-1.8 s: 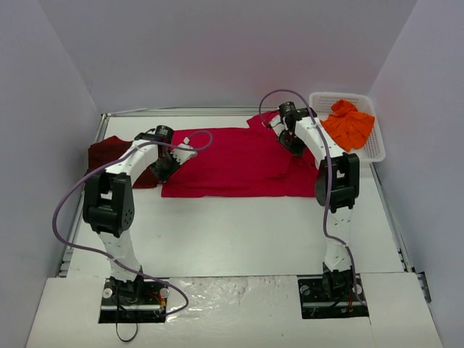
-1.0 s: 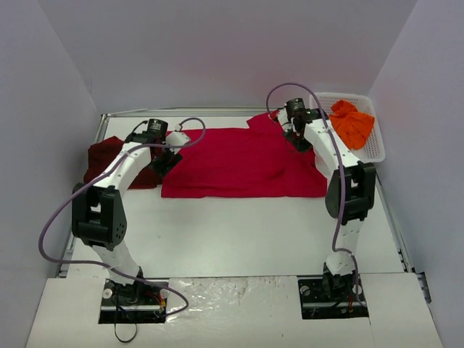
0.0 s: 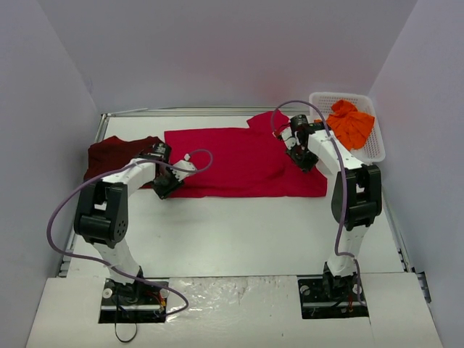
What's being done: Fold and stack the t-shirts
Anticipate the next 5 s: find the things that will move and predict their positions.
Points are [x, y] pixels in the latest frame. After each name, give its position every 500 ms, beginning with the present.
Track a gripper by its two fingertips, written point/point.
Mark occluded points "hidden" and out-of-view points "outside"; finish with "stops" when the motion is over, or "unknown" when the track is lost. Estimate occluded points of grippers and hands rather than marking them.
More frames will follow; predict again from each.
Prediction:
bright red t-shirt: [246, 160] [246, 160] [246, 160] [246, 160] [246, 160] [247, 166] [249, 172] [248, 179] [248, 186] [248, 191] [248, 191]
left gripper: [159, 196]/[165, 199] [161, 194]/[164, 195] [161, 194]/[164, 195] [161, 194]/[164, 195] [161, 194]/[164, 195] [159, 201]/[162, 203] [157, 210]/[160, 211] [155, 217]/[160, 219] [153, 224]/[160, 227] [153, 217]/[161, 220] [155, 195]/[164, 196]
right gripper: [303, 171]/[310, 170] [306, 174]/[313, 173] [312, 182]/[318, 181] [318, 190]/[323, 189] [323, 198]/[327, 198] [328, 202]/[331, 202] [334, 207]/[337, 207] [335, 214]/[340, 212] [336, 221]/[342, 217] [332, 216]/[339, 214] [316, 201]/[322, 201]

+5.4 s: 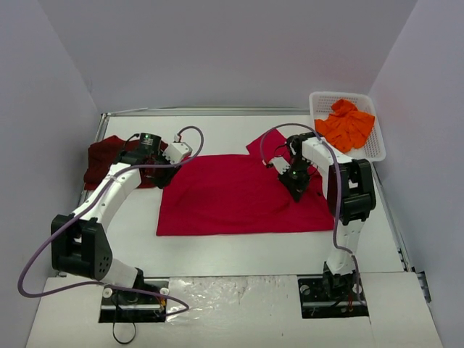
left gripper: [156, 186]/[164, 188] [156, 188]/[162, 190] [155, 189]/[162, 191] [155, 189]/[161, 190] [154, 189]/[161, 191] [155, 188]/[161, 190] [160, 180]/[168, 181] [166, 164]/[177, 163] [163, 161]/[171, 159] stops
right gripper: [295, 201]/[299, 200] [277, 192]/[281, 192] [279, 187]/[283, 187] [284, 190]/[287, 190] [279, 201]/[283, 201] [273, 205]/[277, 205] [278, 197]/[281, 197] [289, 190]/[293, 189] [292, 194]/[295, 194] [293, 196]/[296, 196] [293, 183]/[298, 182]

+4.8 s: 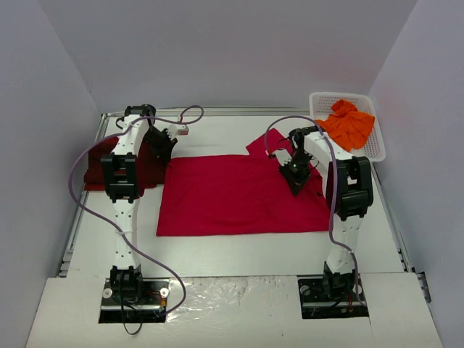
left gripper: [164, 164]/[168, 162] [167, 163]/[172, 163] [169, 163]/[174, 163] [171, 163]/[176, 163] [172, 165]/[177, 165] [172, 167]/[176, 167] [172, 167]/[176, 167] [172, 167]/[176, 167] [173, 162]/[175, 162] [172, 158]/[175, 158] [168, 160]/[171, 160]
right gripper: [294, 196]/[297, 195] [293, 157]/[299, 155] [285, 141]/[293, 139] [278, 134]/[287, 132] [272, 132]/[281, 130] [270, 133]/[279, 132] [273, 134]/[279, 133] [275, 134]/[279, 134] [278, 135]/[281, 135] [281, 127]/[285, 127] [287, 128]/[290, 128]

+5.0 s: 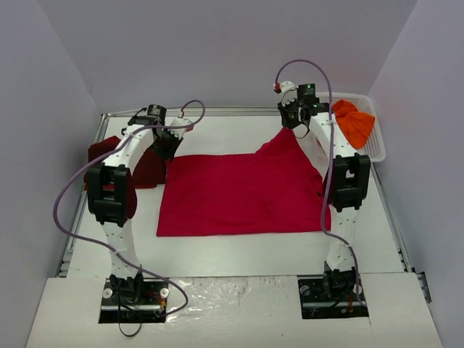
bright red t-shirt: [248, 191] [248, 191] [248, 192] [248, 195] [248, 198] [248, 200] stops
left gripper: [168, 160]/[171, 160] [165, 168]/[167, 168] [159, 169]/[162, 169] [160, 174]/[163, 174] [160, 178]/[162, 178] [161, 182]/[164, 182] [163, 186]/[166, 186] [164, 191]/[167, 191] [165, 196]/[168, 196] [166, 199]/[169, 199] [166, 202]/[169, 203]
right gripper: [287, 128]/[291, 128] [295, 133]/[299, 133] [305, 137]/[308, 137] [306, 144]/[310, 144] [308, 154]/[312, 154] [311, 163]/[315, 163] [313, 171]/[317, 171] [314, 179]/[317, 179] [313, 186]/[317, 186] [313, 191]/[317, 190] [313, 196]/[317, 195]

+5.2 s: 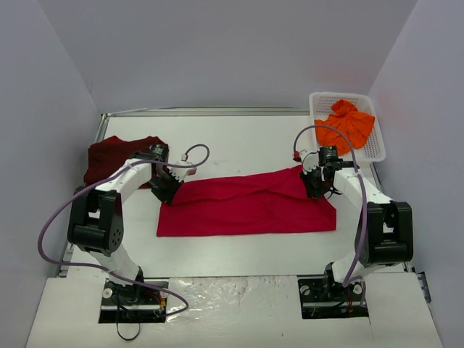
left gripper: [166, 203]/[169, 204] [164, 202]/[172, 204] [160, 195]/[170, 199] [150, 183]/[160, 187] [140, 182]/[149, 186] [142, 188]/[149, 191] [143, 190]/[149, 193] [144, 190]/[149, 193] [145, 191]/[150, 193] [153, 191]/[160, 192] [167, 188]/[174, 189]
right gripper: [313, 197]/[317, 196] [309, 197]/[317, 195] [304, 188]/[315, 185] [294, 180]/[305, 176] [285, 184]/[293, 180] [280, 190]/[287, 187] [280, 191]/[284, 188] [278, 196]/[282, 194] [277, 205]/[281, 203] [283, 204]/[288, 202] [296, 194]/[302, 192]

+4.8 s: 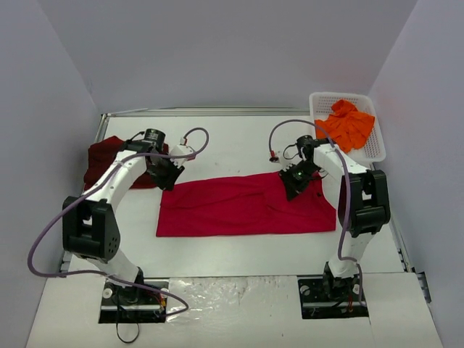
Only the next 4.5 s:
left gripper: [163, 190]/[171, 191] [169, 185]/[174, 186] [168, 180]/[172, 182] [166, 179]/[169, 180] [167, 185]/[170, 186] [166, 188]/[169, 188] [161, 196]/[164, 196] [157, 203]/[160, 204] [150, 203]/[154, 204] [141, 195]/[146, 196]
right gripper: [289, 200]/[294, 198] [300, 193]/[306, 190] [302, 195]/[307, 192] [302, 195]/[307, 192] [302, 195]/[307, 192] [302, 195]/[307, 192] [302, 195]/[307, 192] [302, 194]/[306, 192] [300, 187]/[304, 186] [292, 170]/[296, 169]

